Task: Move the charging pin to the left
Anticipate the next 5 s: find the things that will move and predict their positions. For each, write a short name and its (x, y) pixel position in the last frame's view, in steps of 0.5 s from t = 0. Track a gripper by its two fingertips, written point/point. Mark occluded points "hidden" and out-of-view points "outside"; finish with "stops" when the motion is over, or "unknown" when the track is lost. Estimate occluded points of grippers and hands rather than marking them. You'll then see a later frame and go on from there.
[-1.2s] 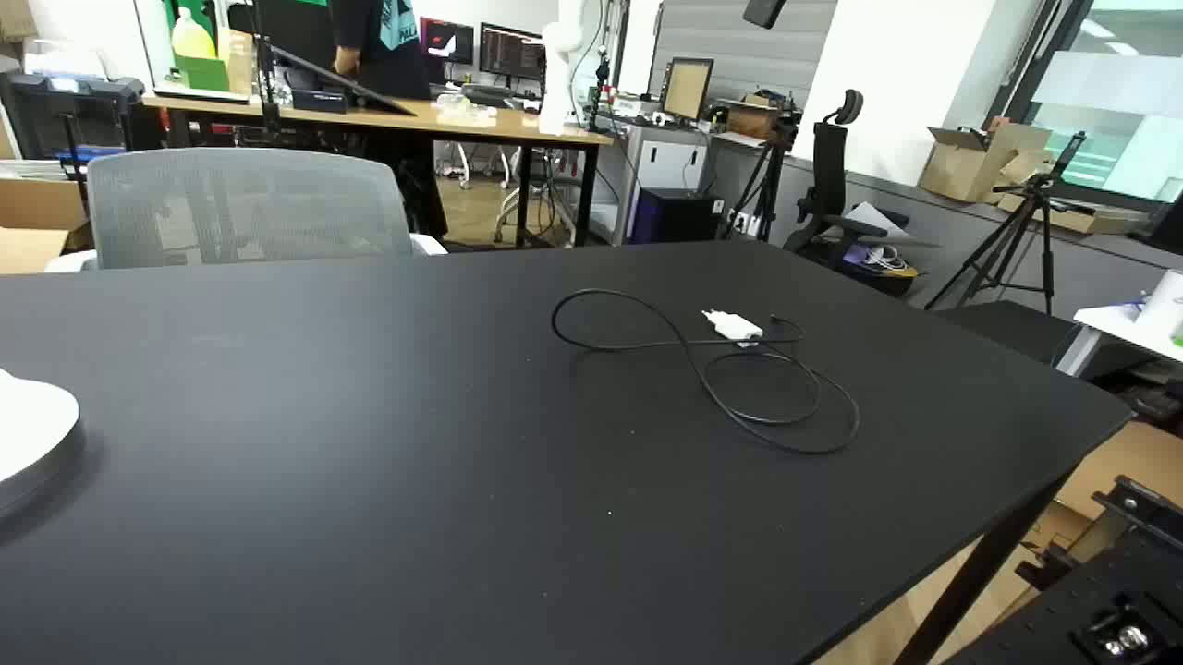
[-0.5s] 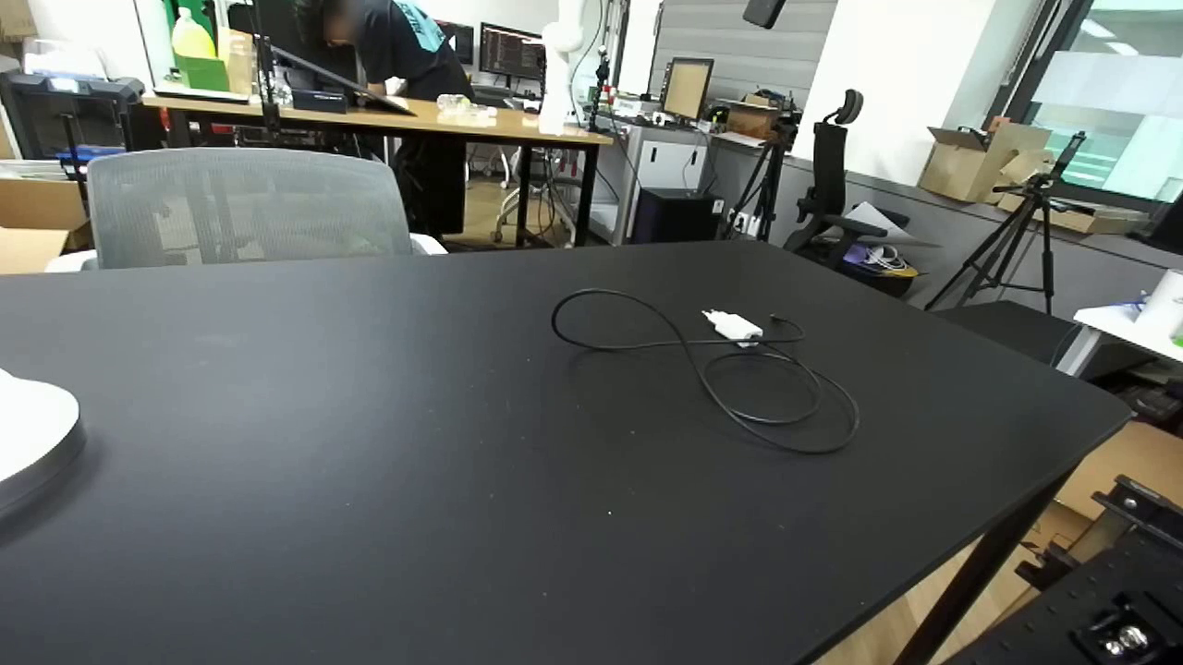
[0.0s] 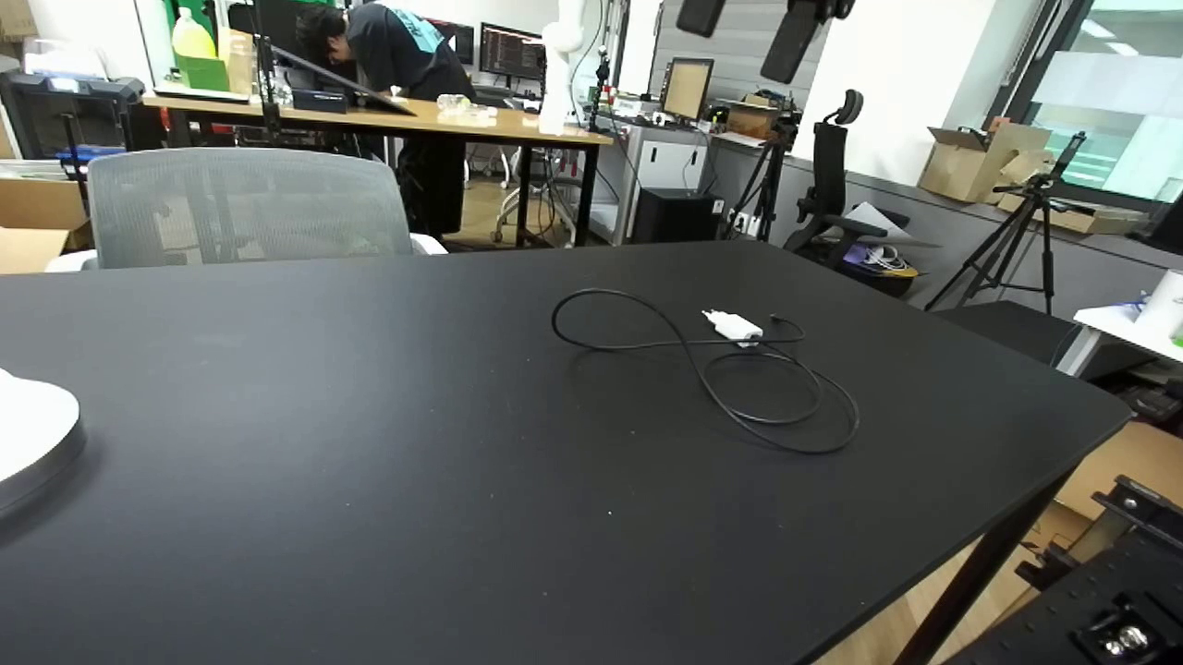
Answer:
black cable with white charger plug: (717, 362) (717, 362) (717, 362) (717, 362) (717, 362) (717, 362) (703, 341) (685, 314) (668, 288) (653, 291) (619, 315)
gripper: (770, 72)/(697, 30) (813, 155)/(779, 160) (778, 162)/(741, 184) (732, 199)/(712, 226) (684, 260)/(680, 296) (655, 289)/(654, 319) (630, 308)/(631, 318) (617, 275)/(617, 277) (610, 171)/(612, 174) (602, 190)/(605, 193) (534, 260)/(538, 263)

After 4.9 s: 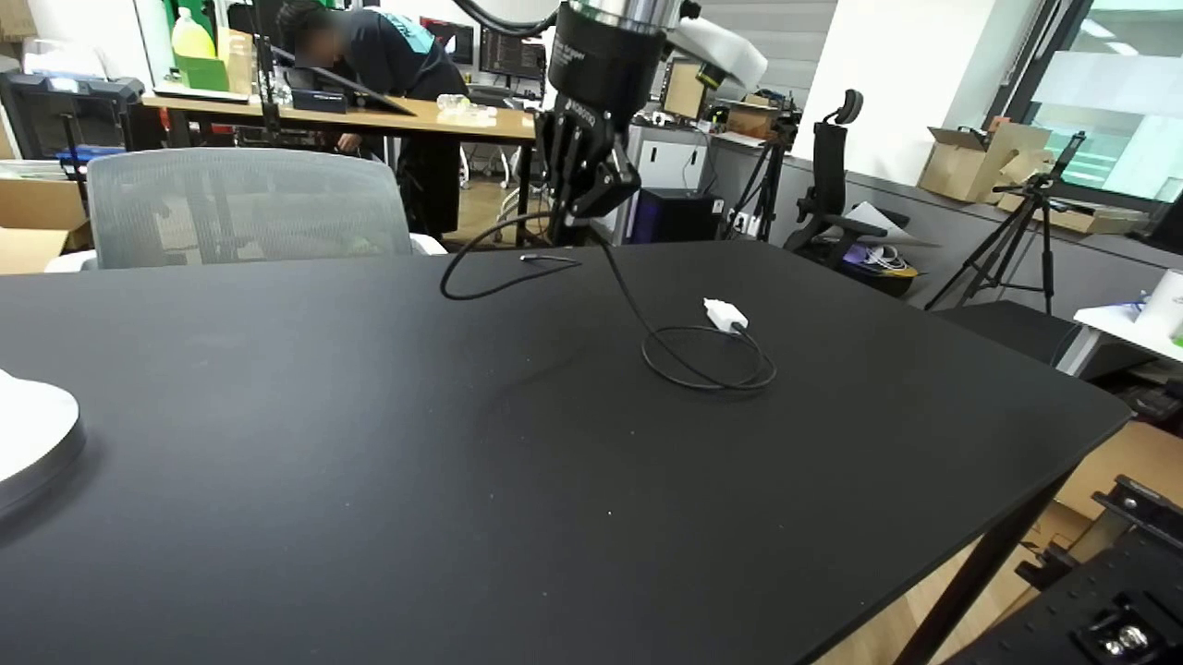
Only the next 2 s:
black cable with white charger plug: (628, 307) (592, 340) stops
gripper: (557, 237)/(561, 241) (506, 301)/(509, 305) (545, 307)/(558, 320) (585, 288)/(615, 325) (652, 238)/(675, 272)

